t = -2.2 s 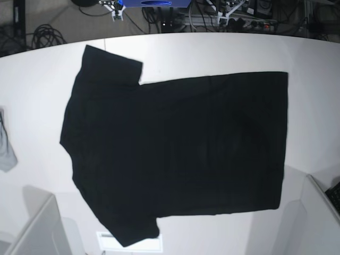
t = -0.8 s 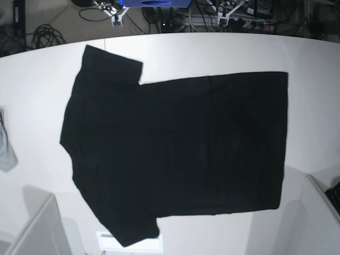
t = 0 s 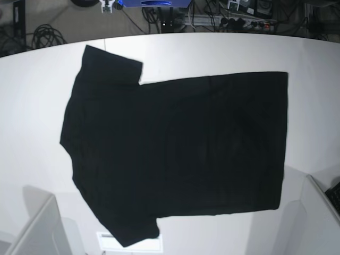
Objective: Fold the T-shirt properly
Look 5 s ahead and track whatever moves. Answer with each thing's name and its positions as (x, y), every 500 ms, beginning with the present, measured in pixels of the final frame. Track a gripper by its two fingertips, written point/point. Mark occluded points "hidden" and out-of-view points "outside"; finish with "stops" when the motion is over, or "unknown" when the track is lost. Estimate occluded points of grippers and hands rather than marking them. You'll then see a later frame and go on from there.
robot's left gripper: outside outside (257, 6)/(257, 6) (259, 31)/(259, 31) (269, 58)/(269, 58) (297, 71)/(285, 72) (305, 65)/(288, 69) (293, 72)/(276, 76) (290, 72)/(274, 77) (287, 83)/(272, 89) (279, 85)/(278, 85)
robot's right gripper: outside outside (76, 9)/(76, 9) (55, 44)/(55, 44) (84, 74)/(76, 72) (84, 83)/(69, 76) (86, 76)/(73, 68) (85, 71)/(83, 70) (84, 71)/(84, 71) (84, 71)/(84, 71) (86, 66)/(86, 66)

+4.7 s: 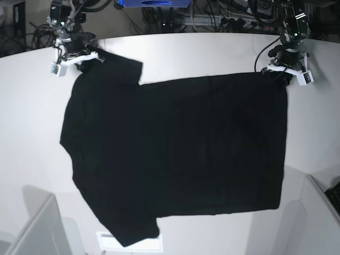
black T-shirt: (168, 145) (168, 137) (168, 132) (168, 130) (171, 138) (173, 145) (172, 150) (172, 154) stops
robot's left gripper: (280, 85)/(278, 86) (280, 80)/(280, 80) (281, 64)/(280, 65) (280, 78)/(280, 79) (282, 95)/(281, 95) (285, 101)/(284, 101) (282, 112)/(282, 113) (292, 119)/(292, 119) (293, 116)/(292, 117) (294, 125)/(294, 125) (299, 130)/(290, 136)
robot's right gripper: (84, 71)/(84, 71) (87, 58)/(86, 58) (85, 54)/(85, 54) (82, 81)/(82, 80) (85, 112)/(85, 112) (91, 136)/(90, 136) (85, 149)/(84, 149) (85, 156)/(85, 156) (91, 161)/(91, 161) (93, 161)/(92, 161) (89, 154)/(87, 152)

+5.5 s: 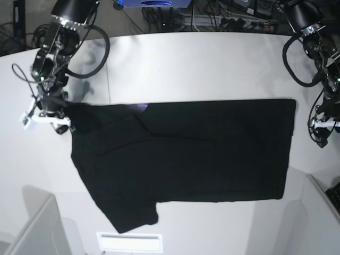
black T-shirt: (172, 155) (172, 155) (172, 155) (172, 155) (172, 155) (172, 145) (173, 129) (173, 113) (173, 108) (173, 105) (173, 105)
robot's left gripper: (333, 135)/(318, 147) (326, 85)/(310, 93) (317, 82)/(304, 92) (305, 101)/(293, 111) (289, 112)/(289, 112) (296, 108)/(296, 108) (297, 85)/(296, 85) (298, 67)/(297, 68) (297, 62)/(297, 62) (297, 60)/(297, 60) (323, 61)/(305, 65)
robot's right gripper: (60, 137)/(53, 127) (74, 113)/(69, 100) (74, 121)/(69, 107) (73, 121)/(68, 107) (71, 118)/(68, 110) (66, 109)/(65, 108) (61, 87)/(60, 86) (61, 69)/(61, 68) (62, 58)/(61, 57) (63, 61)/(59, 54) (48, 82)/(42, 71)

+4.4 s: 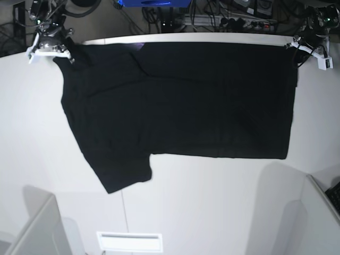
robot's left gripper: (297, 60)/(297, 61) (308, 56)/(290, 59) (335, 67)/(326, 70) (330, 68)/(330, 68) (330, 68)/(330, 68) (330, 68)/(330, 68) (336, 81)/(316, 89) (330, 127)/(308, 134) (302, 144)/(281, 149) (293, 157)/(273, 163) (286, 155)/(278, 158)
robot's right gripper: (62, 58)/(61, 57) (50, 72)/(44, 62) (69, 137)/(59, 129) (91, 175)/(77, 166) (97, 171)/(80, 166) (92, 169)/(87, 167) (90, 168)/(90, 168) stops

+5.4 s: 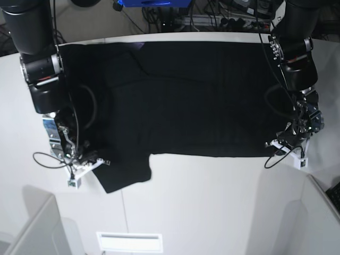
black T-shirt: (173, 105) (173, 104) (173, 103) (174, 100) (175, 96) (175, 84) (175, 79) (175, 75) (178, 73) stops
robot's left gripper: (277, 154)/(276, 154) (283, 157)/(282, 157) (282, 146)/(281, 146) (285, 152)/(284, 152) (292, 146)/(292, 146) (292, 121)/(292, 121) (300, 107)/(300, 107) (300, 94)/(299, 93) (305, 83)/(304, 83) (305, 78)/(303, 78) (332, 78)/(317, 77)
robot's right gripper: (90, 167)/(90, 167) (85, 170)/(85, 170) (79, 159)/(79, 159) (75, 155)/(75, 155) (68, 146)/(68, 146) (63, 131)/(63, 130) (64, 116)/(64, 116) (60, 100)/(60, 100) (68, 81)/(68, 81) (67, 81)/(67, 81) (63, 88)/(58, 83)

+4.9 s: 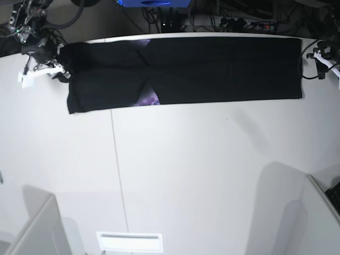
black T-shirt: (180, 72) (180, 72) (180, 72) (180, 79) (182, 92) (182, 96) (182, 96) (182, 96) (182, 96) (190, 96) (201, 96)
robot's left gripper: (335, 80)/(318, 78) (300, 80)/(300, 80) (295, 74)/(295, 74) (285, 75)/(285, 75) (282, 101)/(282, 101) (305, 104)/(305, 104) (320, 86)/(312, 87) (315, 89)/(292, 93) (293, 96)/(279, 98) (293, 95)/(292, 95) (305, 101)/(303, 101)
robot's right gripper: (66, 84)/(61, 79) (76, 93)/(76, 93) (72, 95)/(72, 95) (92, 81)/(92, 81) (93, 110)/(93, 110) (89, 118)/(89, 118) (94, 104)/(94, 104) (94, 101)/(94, 101) (94, 98)/(94, 98) (103, 100)/(103, 100) (102, 102)/(102, 102)

